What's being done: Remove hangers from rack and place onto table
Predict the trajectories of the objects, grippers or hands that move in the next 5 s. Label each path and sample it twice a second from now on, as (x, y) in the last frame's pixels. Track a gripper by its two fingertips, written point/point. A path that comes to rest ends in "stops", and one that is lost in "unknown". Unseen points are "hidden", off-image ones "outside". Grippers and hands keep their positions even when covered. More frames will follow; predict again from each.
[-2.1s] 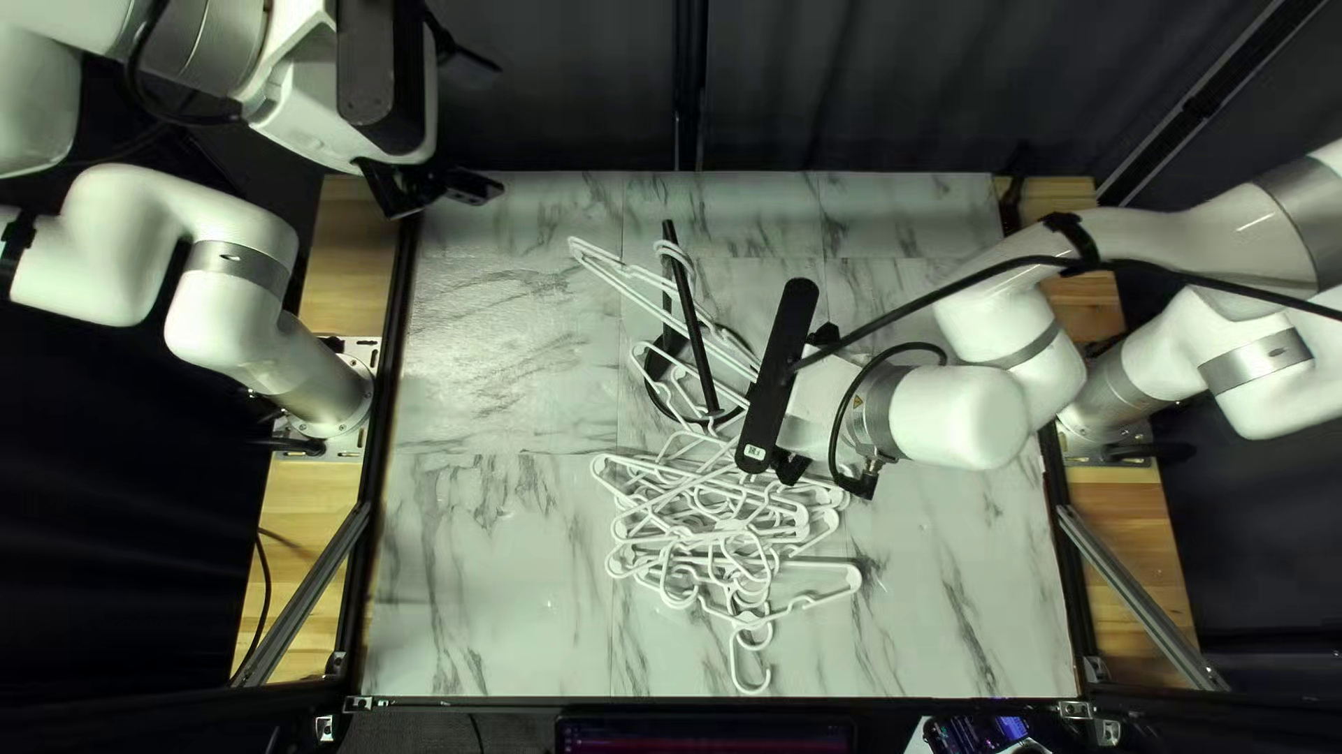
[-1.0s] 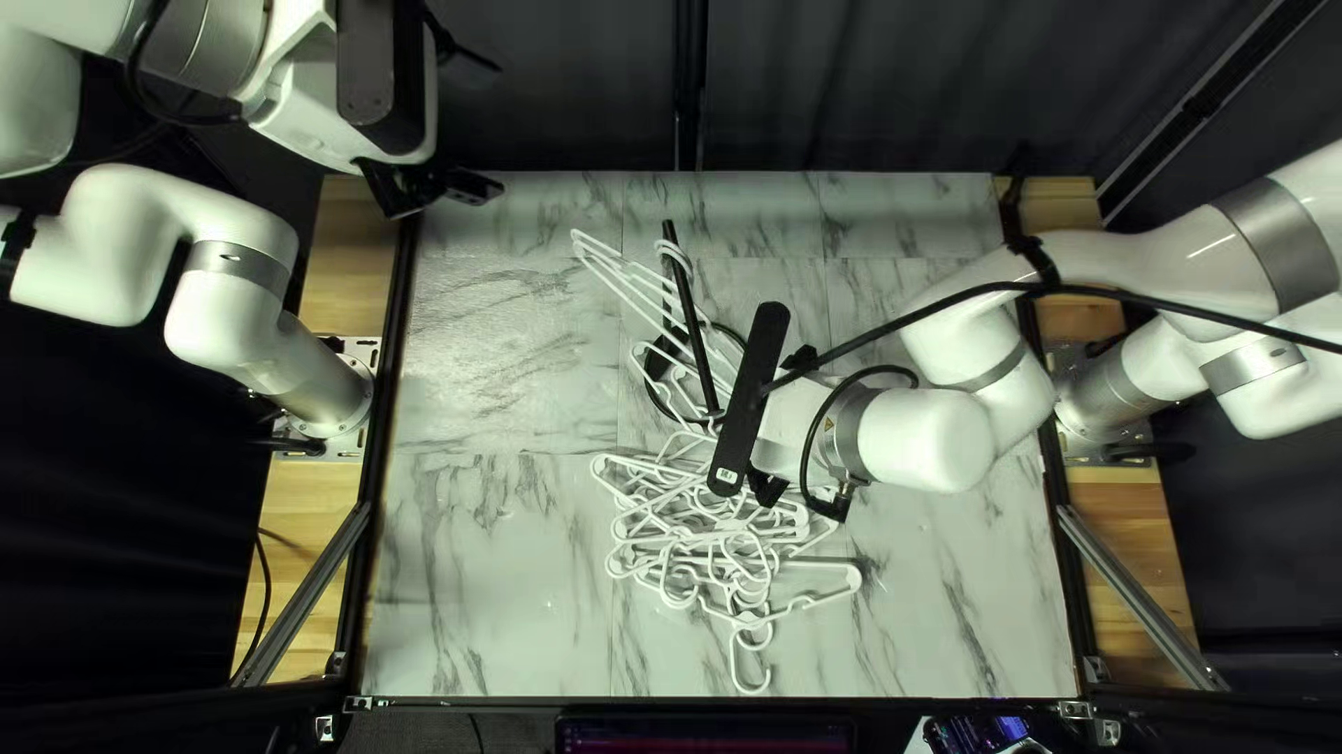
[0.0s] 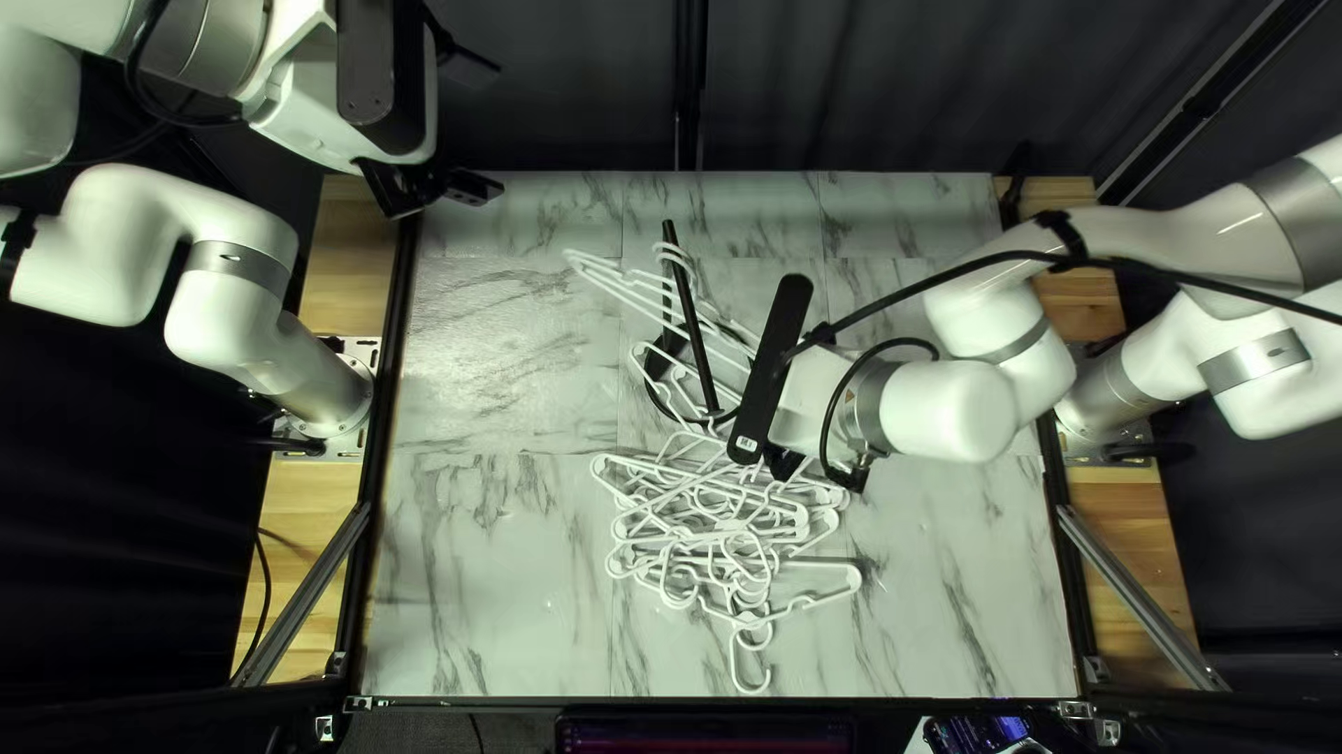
right gripper: (765, 339)/(740, 427) (774, 328)/(749, 416) (783, 309)/(758, 399) (789, 309)/(764, 397) (790, 332)/(765, 421) (788, 334)/(762, 422) (783, 327)/(758, 415) (779, 320)/(754, 408) (778, 313)/(756, 399) (776, 315)/(761, 384) (772, 346)/(766, 369)

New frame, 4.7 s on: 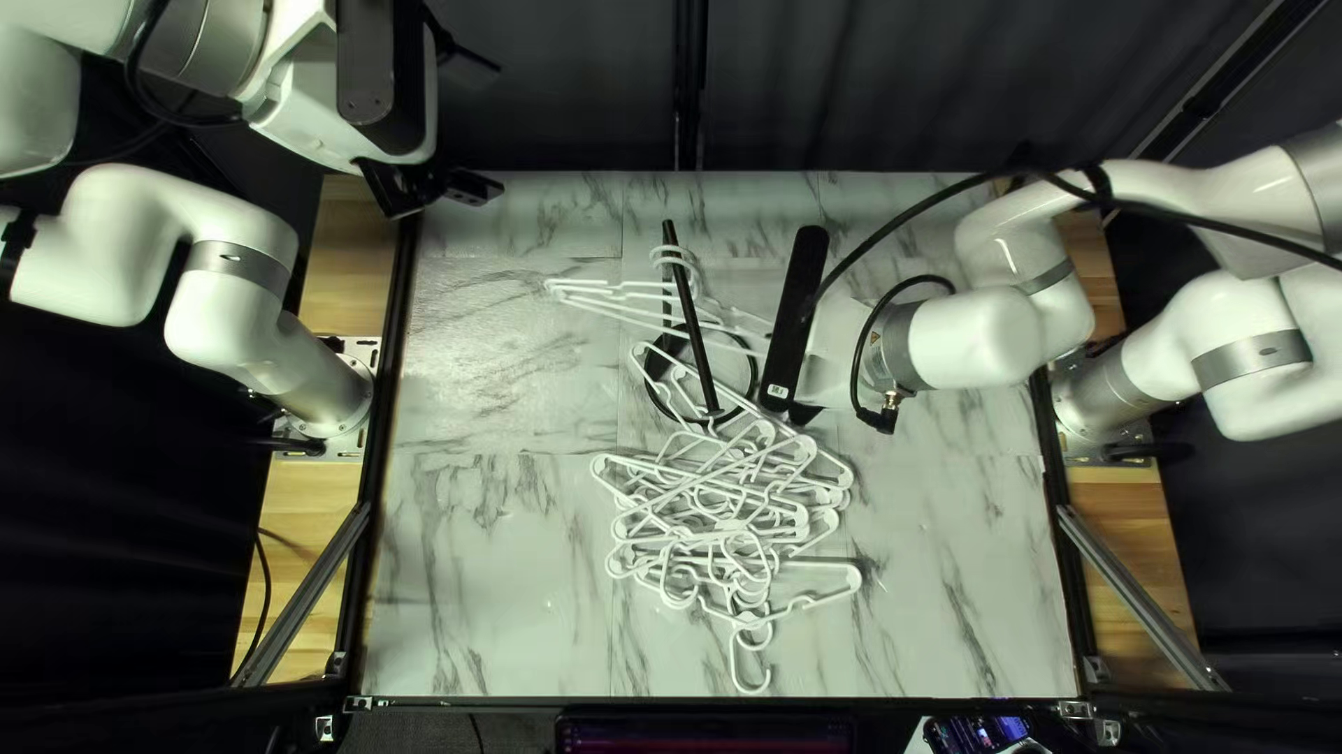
white plastic hanger: (661, 310) (663, 334) (682, 403) (702, 481) (710, 527) (715, 491) (719, 458) (718, 475) (717, 493) stops
right gripper: (774, 329)/(763, 371) (772, 355)/(767, 369) (791, 418)/(788, 432) (811, 481)/(810, 496) (820, 516)/(820, 530) (825, 495)/(821, 507) (831, 472)/(825, 486) (827, 467)/(823, 483) (817, 463)/(814, 479) (813, 458)/(810, 474) (812, 452)/(808, 469)

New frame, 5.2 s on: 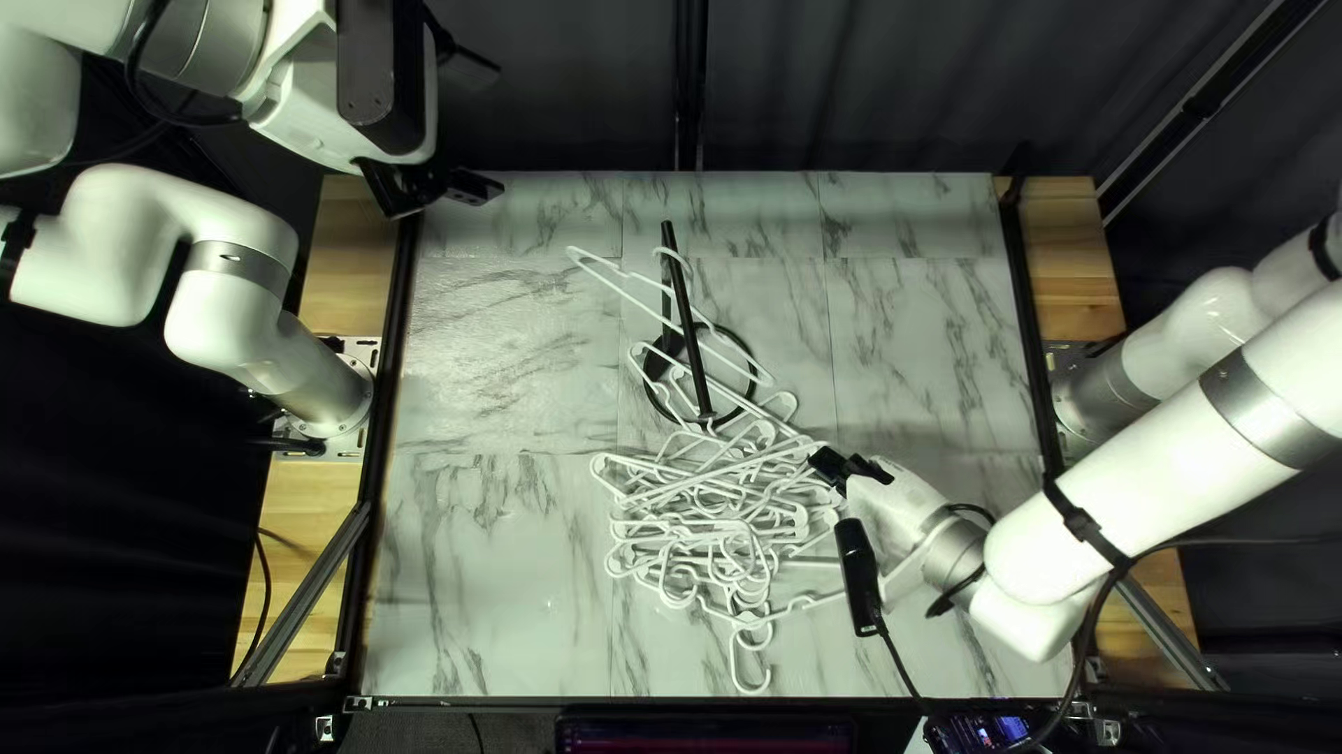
right gripper: (812, 450)/(807, 467) (809, 458)/(804, 473) (806, 461)/(801, 488) (806, 457)/(806, 503) (808, 452)/(818, 514) (815, 441)/(833, 516) (886, 372)/(901, 458) (923, 328)/(940, 417) (984, 242)/(1005, 343) (1017, 219)/(1040, 326) (1056, 175)/(1073, 281)

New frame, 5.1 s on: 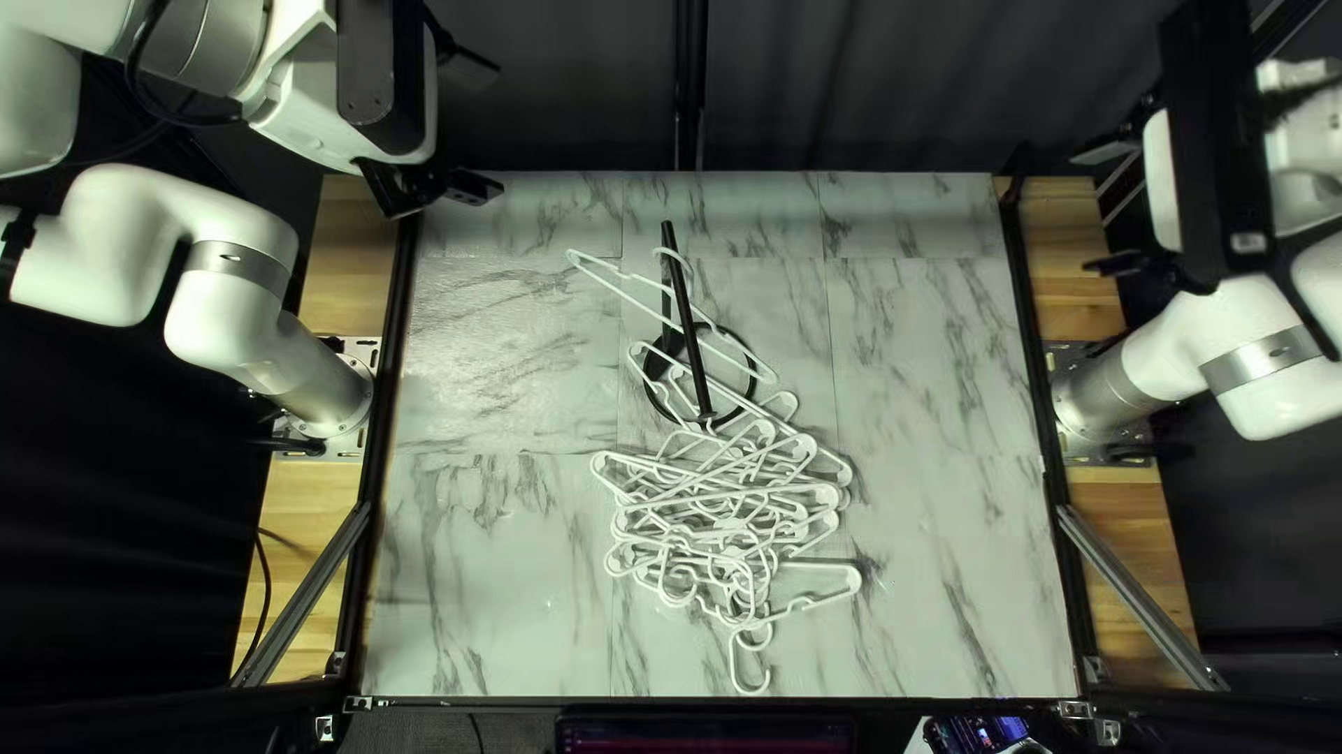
white plastic hanger: (671, 306) (671, 306) (671, 306) (671, 306) (671, 306) (671, 306) (671, 306) (671, 307) (677, 317) (683, 357) (699, 385)
left gripper: (501, 69)/(503, 191) (501, 69)/(503, 191) (501, 69)/(503, 191) (530, 179)/(503, 281) (548, 232)/(505, 318) (581, 231)/(552, 315) (595, 240)/(569, 319) (606, 259)/(588, 313) (599, 283)/(593, 299) (588, 326)/(586, 338) (604, 352)/(602, 365)

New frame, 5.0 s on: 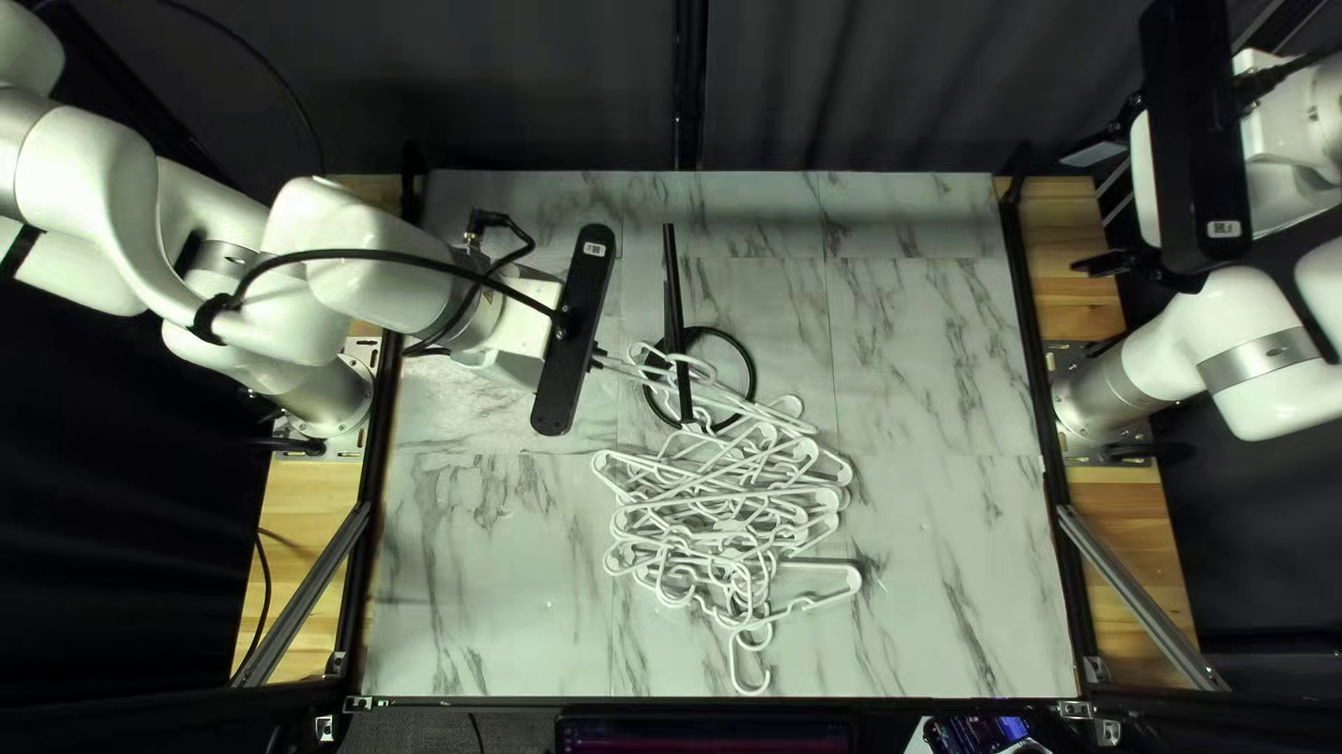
white plastic hanger: (700, 387) (703, 427) (704, 463) (700, 469) (699, 499) (688, 505) (684, 509) (696, 503) (704, 501) stops
left gripper: (606, 354)/(604, 367) (608, 400)/(605, 413) (607, 446)/(606, 459) (604, 463)/(604, 476) (603, 497)/(603, 509) (596, 498)/(600, 511) (590, 498)/(596, 513) (601, 484)/(608, 505) (611, 482)/(618, 503) (618, 470)/(627, 507) (617, 459)/(633, 524)

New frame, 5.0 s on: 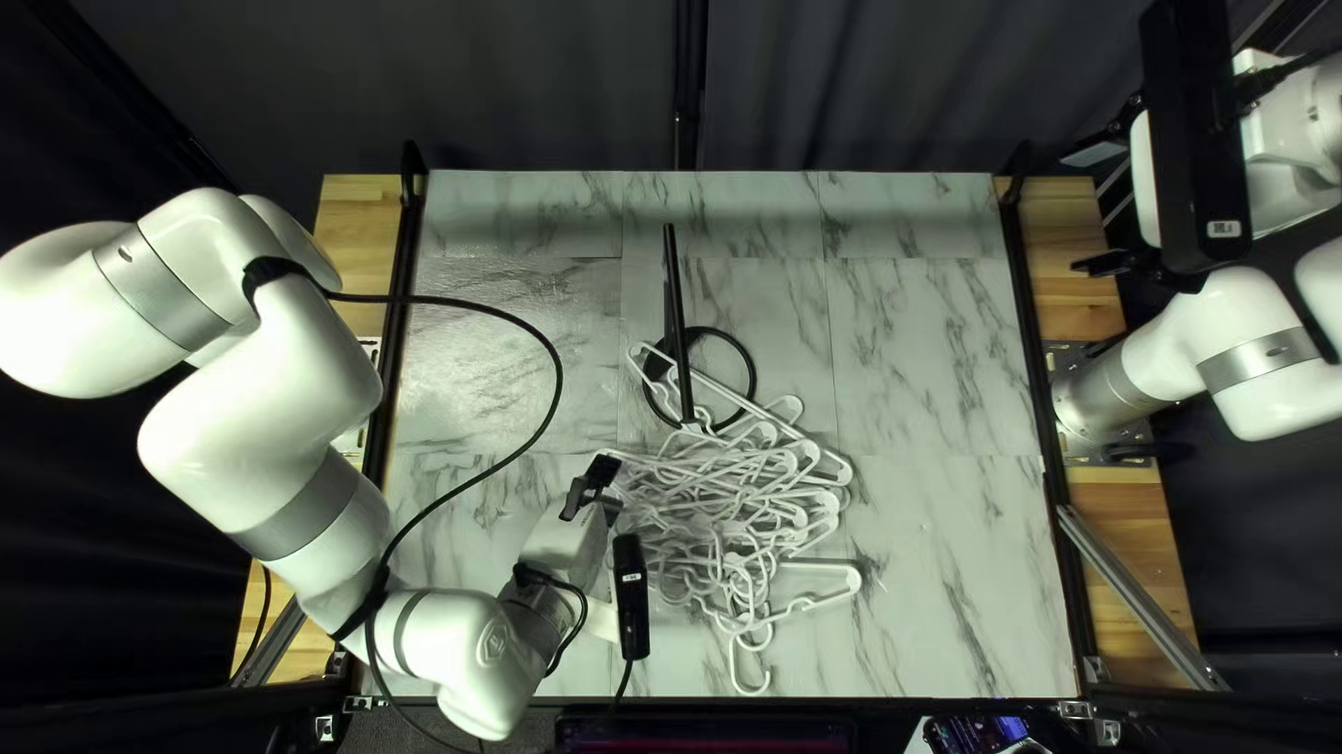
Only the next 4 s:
white plastic hanger: (705, 490) (697, 489) (687, 487) (675, 485) (666, 480) stops
left gripper: (617, 459)/(633, 526) (607, 457)/(625, 531) (601, 454)/(618, 530) (596, 448)/(612, 527) (585, 429)/(596, 516) (558, 375)/(560, 475) (520, 316)/(519, 418) (481, 256)/(479, 362) (449, 205)/(444, 314)

